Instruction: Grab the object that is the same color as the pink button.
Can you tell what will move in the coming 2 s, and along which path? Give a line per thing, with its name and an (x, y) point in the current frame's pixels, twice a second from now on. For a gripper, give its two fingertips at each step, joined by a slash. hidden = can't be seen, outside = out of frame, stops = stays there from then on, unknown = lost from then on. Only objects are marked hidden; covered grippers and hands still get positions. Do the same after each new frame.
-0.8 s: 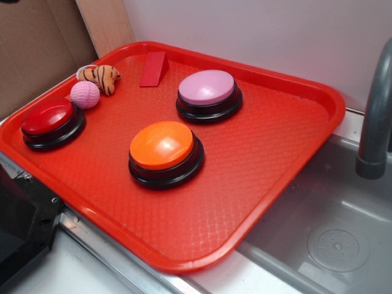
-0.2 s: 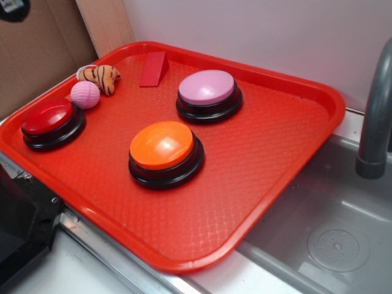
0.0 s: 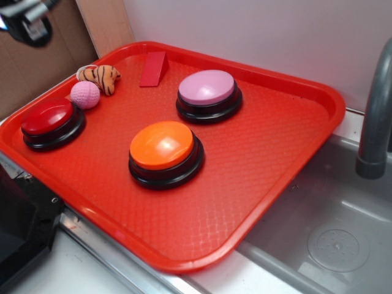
robot's right gripper: (11, 18)/(40, 29) (59, 58)/(86, 75) (63, 67)/(94, 85) (79, 77)/(109, 93) (79, 86)/(104, 99)

